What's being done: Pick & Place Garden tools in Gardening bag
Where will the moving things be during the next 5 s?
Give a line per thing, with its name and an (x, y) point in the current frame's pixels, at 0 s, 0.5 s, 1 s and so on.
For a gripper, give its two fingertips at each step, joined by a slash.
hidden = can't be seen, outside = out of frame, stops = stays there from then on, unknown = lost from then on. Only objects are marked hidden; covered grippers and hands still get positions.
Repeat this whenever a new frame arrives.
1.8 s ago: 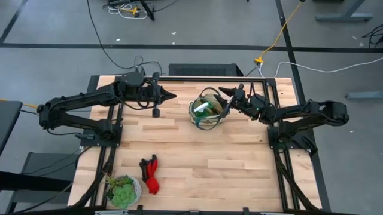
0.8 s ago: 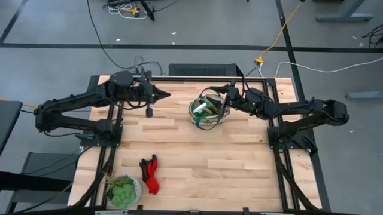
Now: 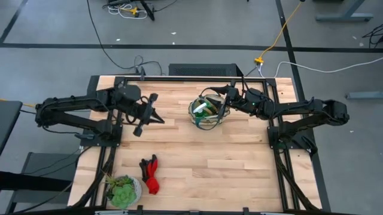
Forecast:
robot's left gripper: (165, 122)/(164, 122) (166, 132)/(165, 134) (167, 134)/(165, 142) (164, 139)/(163, 149) (154, 148)/(157, 156) (149, 157)/(155, 163) (147, 160)/(154, 165) (148, 161)/(156, 165) (148, 164)/(156, 168) (150, 165)/(155, 168) (152, 166)/(154, 167)

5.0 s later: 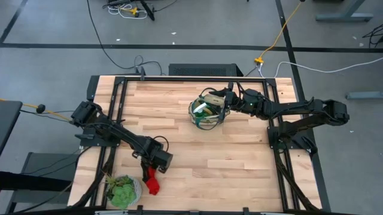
red and black gardening glove: (151, 176) (151, 176) (154, 170) (162, 145) (167, 122) (187, 109) (192, 113) (197, 116) (199, 117) (205, 117) (210, 118)
robot's left gripper: (152, 166)/(154, 167) (152, 166)/(153, 167) (159, 160)/(160, 161) (171, 139)/(171, 139) (177, 121)/(178, 122) (190, 107)/(190, 107) (199, 112)/(199, 112) (199, 113)/(199, 113) (201, 113)/(201, 113) (209, 114)/(209, 114) (214, 114)/(214, 115)
robot's right gripper: (206, 103)/(209, 93) (206, 103)/(209, 93) (206, 101)/(209, 91) (206, 100)/(210, 90) (206, 107)/(207, 97) (207, 105)/(208, 94) (212, 114)/(209, 103) (218, 117)/(213, 106) stops

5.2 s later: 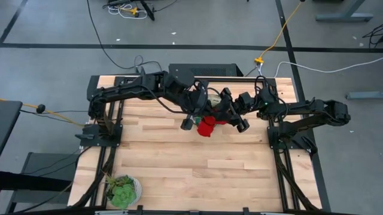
red and black gardening glove: (211, 119) (211, 118) (211, 118) (211, 118) (210, 118) (209, 113) (208, 100) (216, 96) (223, 96) stops
robot's left gripper: (214, 115)/(214, 115) (214, 115)/(214, 115) (214, 114)/(214, 115) (215, 111)/(214, 115) (214, 102)/(212, 116) (200, 88)/(199, 106) (196, 89)/(196, 107) (191, 86)/(191, 103) (177, 83)/(179, 96) (161, 82)/(162, 86) (160, 86)/(160, 86)
robot's right gripper: (219, 119)/(213, 108) (218, 117)/(214, 109) (216, 114)/(216, 113) (216, 114)/(216, 114) (216, 114)/(216, 114) (215, 110)/(215, 110) (210, 98)/(210, 98) (219, 94)/(219, 94) (226, 95)/(226, 95) stops

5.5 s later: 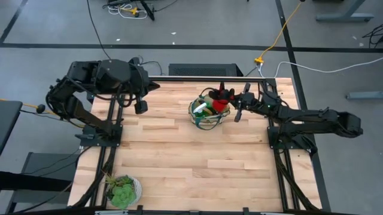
red and black gardening glove: (221, 97) (218, 97) (218, 97) (214, 99) stops
robot's left gripper: (160, 86)/(160, 86) (160, 86)/(160, 86) (160, 86)/(160, 86) (160, 86)/(160, 86) (160, 86)/(160, 86) (159, 86)/(159, 86) (169, 81)/(169, 82) (180, 82)/(180, 82) (189, 101)/(189, 101) (180, 114)/(180, 114) (164, 123)/(164, 123)
robot's right gripper: (224, 97)/(224, 97) (221, 96)/(221, 96) (221, 97)/(222, 95) (220, 99)/(224, 91) (221, 98)/(225, 88) (223, 100)/(226, 94) (225, 101)/(225, 101) stops

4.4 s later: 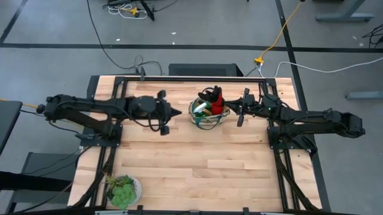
robot's left gripper: (182, 112)/(182, 112) (166, 122)/(166, 122) (156, 129)/(156, 129) (153, 131)/(153, 131) (150, 129)/(150, 130) stops

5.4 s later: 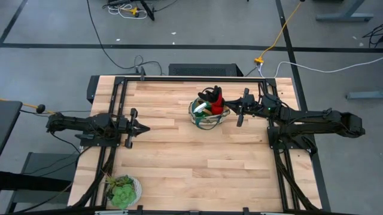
robot's right gripper: (224, 103)/(224, 103) (224, 103)/(224, 103) (225, 102)/(226, 101) (234, 113)/(234, 112) (238, 122)/(238, 121) (238, 126)/(238, 125) stops

